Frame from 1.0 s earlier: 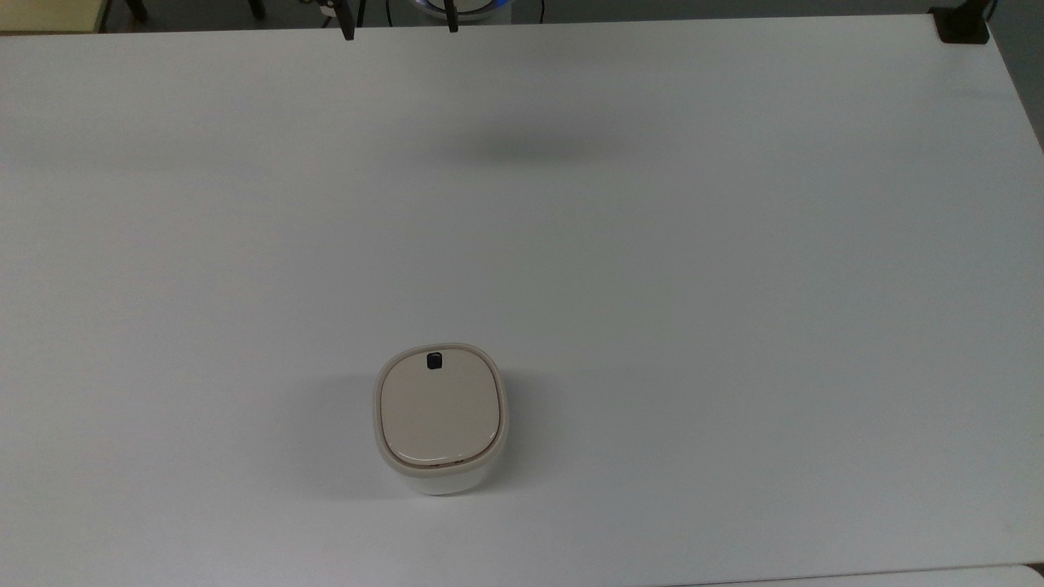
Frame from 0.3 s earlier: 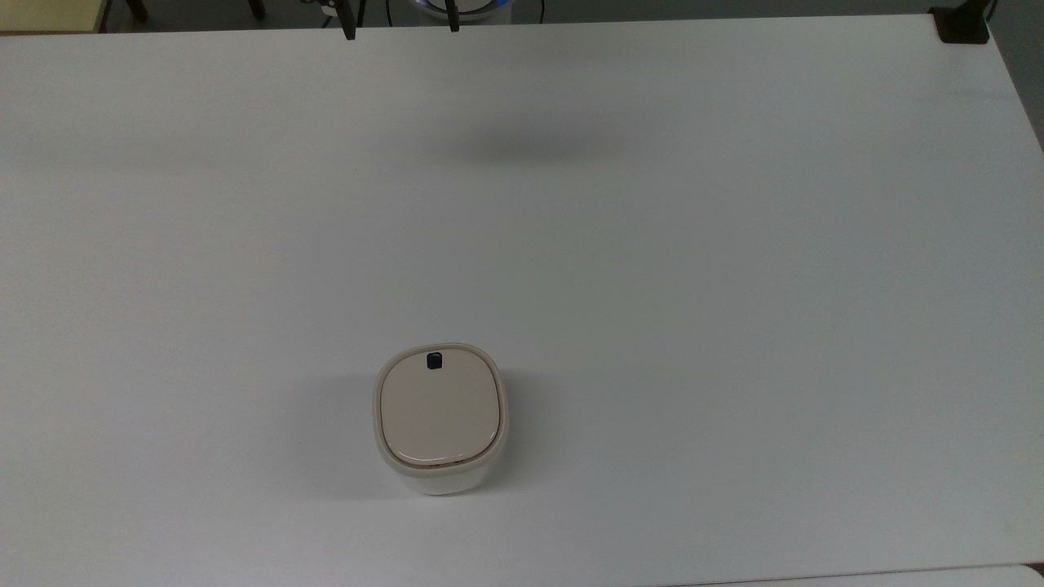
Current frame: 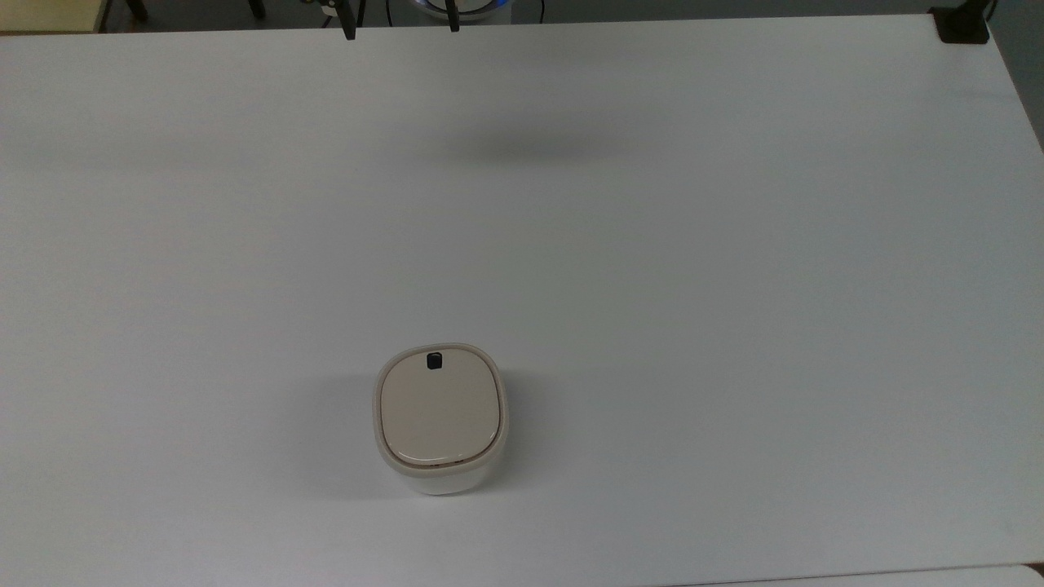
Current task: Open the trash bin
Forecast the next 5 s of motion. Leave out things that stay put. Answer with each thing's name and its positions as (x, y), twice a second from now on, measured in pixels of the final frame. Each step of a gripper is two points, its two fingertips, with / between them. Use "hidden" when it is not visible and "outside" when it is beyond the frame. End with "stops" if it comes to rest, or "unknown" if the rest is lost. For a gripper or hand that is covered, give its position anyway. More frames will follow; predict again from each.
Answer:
gripper: (359, 39)/(452, 31) (359, 39)/(452, 31) (359, 39)/(452, 32) (365, 52)/(448, 40) (402, 119)/(419, 118) (413, 246)/(413, 246) (422, 334)/(422, 335) (438, 358)/(438, 358) (431, 365)/(432, 365) stops

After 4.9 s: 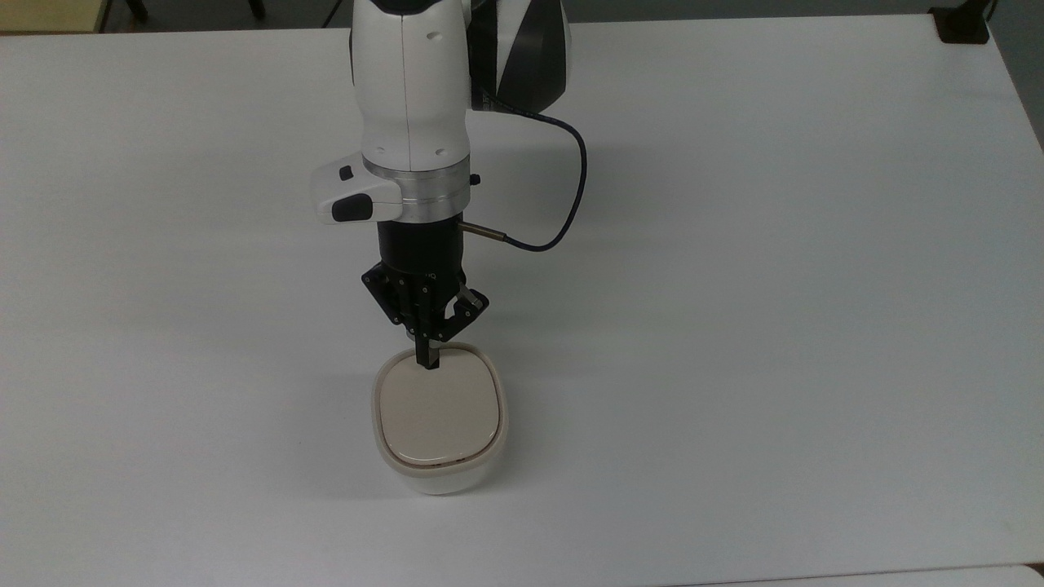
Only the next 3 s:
beige trash bin lid: (440, 406) (440, 434) stops
gripper: (428, 366)/(428, 366) (397, 318)/(398, 318) (381, 182)/(401, 190) (369, 67)/(442, 96) (404, 2)/(480, 31) (393, 6)/(481, 16) (356, 12)/(447, 7)

